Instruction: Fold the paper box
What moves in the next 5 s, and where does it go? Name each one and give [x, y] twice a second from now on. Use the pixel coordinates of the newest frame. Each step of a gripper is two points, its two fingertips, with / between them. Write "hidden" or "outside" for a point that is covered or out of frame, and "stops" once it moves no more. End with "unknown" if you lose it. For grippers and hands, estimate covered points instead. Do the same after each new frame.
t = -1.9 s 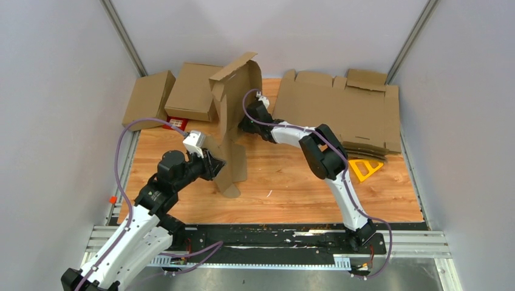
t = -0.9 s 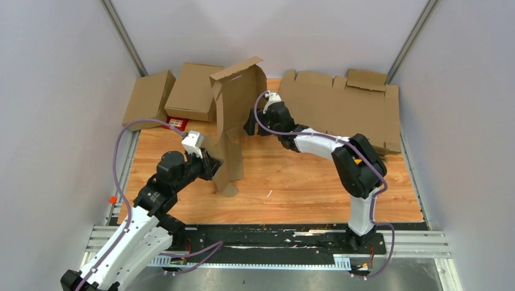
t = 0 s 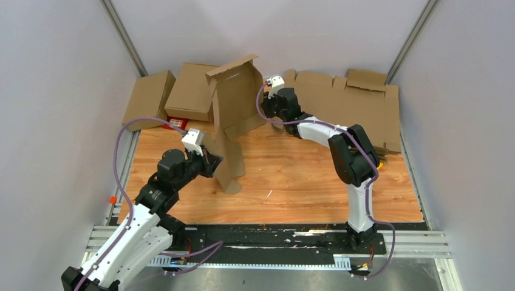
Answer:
cardboard box with hinged lid: [233, 119] [231, 121] [237, 122] [241, 131] [249, 149] [265, 154] [258, 159] [256, 162] [244, 167] [233, 171] [231, 171]
robot's left gripper: [222, 157]/[222, 157] [227, 156]/[227, 156] [236, 147]/[236, 147] [223, 150]/[223, 150] [233, 166]/[233, 166] [227, 147]/[238, 151] [196, 145]/[218, 150] [187, 159]/[209, 160] [202, 162]/[222, 165] [193, 175]/[213, 170] [198, 188]/[217, 180]
robot's right gripper: [262, 105]/[263, 104] [260, 123]/[261, 123] [260, 153]/[276, 151] [283, 136]/[305, 135] [300, 126]/[324, 128] [317, 134]/[342, 138] [321, 154]/[344, 161] [319, 180]/[338, 191] [270, 205]/[292, 201] [283, 194]/[304, 185] [288, 158]/[307, 155]

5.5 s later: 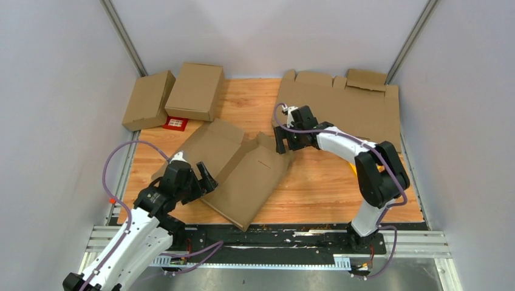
cardboard box with hinged lid: [229, 170] [231, 171] [242, 171] [254, 164] [257, 162] [257, 162] [254, 164] [255, 158] [259, 149] [267, 142] [272, 142]
robot's left gripper: [198, 193]/[217, 184] [198, 188]/[217, 181] [196, 185]/[215, 179] [200, 179]/[219, 174] [192, 162]/[208, 152] [203, 157]/[212, 150] [205, 151]/[205, 151] [208, 154]/[208, 154] [217, 146]/[217, 146] [226, 135]/[226, 135] [231, 140]/[231, 140]
robot's right gripper: [278, 150]/[295, 145] [280, 149]/[282, 148] [294, 165]/[294, 165] [310, 166]/[311, 166] [312, 167]/[313, 167] [312, 168]/[313, 168] [309, 169]/[310, 169] [307, 170]/[307, 170] [309, 168]/[310, 168] [311, 161]/[312, 161] [311, 155]/[312, 155]

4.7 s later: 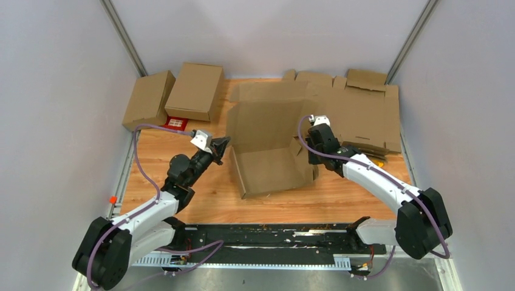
robot's left gripper: [229, 137]/[229, 137] [232, 143]/[232, 143] [232, 150]/[232, 150] [232, 155]/[232, 155] [233, 156]/[233, 156] stops
robot's right gripper: [312, 156]/[312, 155] [307, 154]/[308, 154] [300, 162]/[304, 160] [298, 166]/[304, 165] [297, 167]/[308, 165] [305, 169]/[312, 168] [308, 168]/[308, 168] [309, 163]/[310, 163] [308, 158]/[309, 157] [307, 156]/[307, 156] [300, 154]/[301, 154]

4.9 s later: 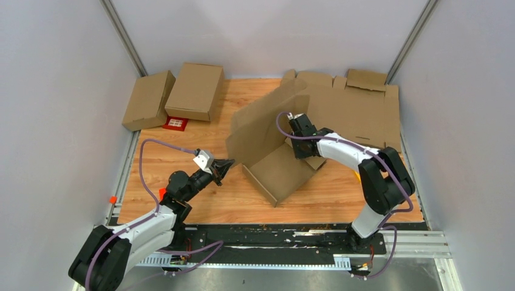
robot's right gripper: [299, 155]/[301, 154] [301, 150]/[302, 150] [307, 148]/[307, 148] [306, 151]/[307, 151] [291, 152]/[309, 146] [300, 146]/[319, 139] [296, 152]/[307, 146] [296, 163]/[305, 159] [299, 167]/[310, 163] [306, 163]/[308, 162] [301, 165]/[313, 162]

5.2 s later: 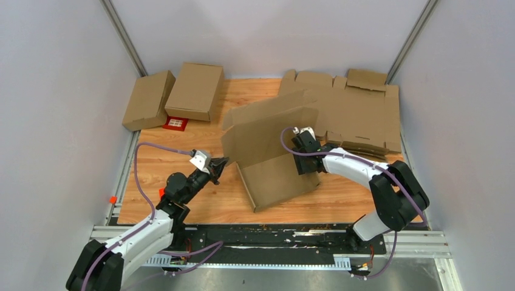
cardboard box with hinged lid: [270, 150] [268, 150] [267, 151] [268, 152] [268, 152] [268, 152] [267, 151] [266, 149] [259, 128] [257, 140] [257, 145]
robot's left gripper: [228, 157]/[228, 157] [227, 157]/[227, 157] [226, 156]/[226, 156] [225, 156]/[225, 156] [225, 156]/[225, 156] [226, 157]/[227, 158] [222, 137]/[227, 139] [224, 128]/[224, 128] [225, 103]/[225, 103] [220, 127]/[220, 127] [223, 127]/[223, 127]
robot's right gripper: [303, 169]/[316, 166] [306, 173]/[309, 172] [289, 179]/[305, 173] [301, 153]/[324, 149] [307, 119]/[327, 116] [307, 116]/[308, 116] [306, 116]/[307, 116] [304, 117]/[305, 116] [298, 99]/[299, 99] [290, 119]/[291, 118] [292, 124]/[292, 124]

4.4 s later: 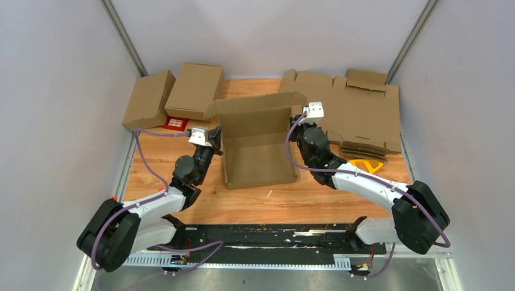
cardboard box with hinged lid: [257, 140] [257, 144] [259, 149] [259, 155] [259, 159] stops
robot's left gripper: [221, 125]/[221, 125] [223, 127]/[223, 127] [223, 140]/[223, 140] [225, 152]/[229, 154] [209, 159]/[218, 161] [189, 152]/[211, 157] [216, 143]/[235, 152] [240, 138]/[258, 154] [250, 149]/[261, 165] [256, 157]/[258, 161] [259, 161]/[259, 161]
robot's right gripper: [291, 118]/[291, 118] [291, 124]/[292, 124] [294, 136]/[295, 136] [295, 144]/[296, 144] [295, 150]/[296, 149] [294, 150]/[295, 150] [293, 151]/[294, 151] [291, 155]/[292, 155] [291, 155]/[292, 154] [291, 155]/[292, 155] [292, 158]/[297, 156]

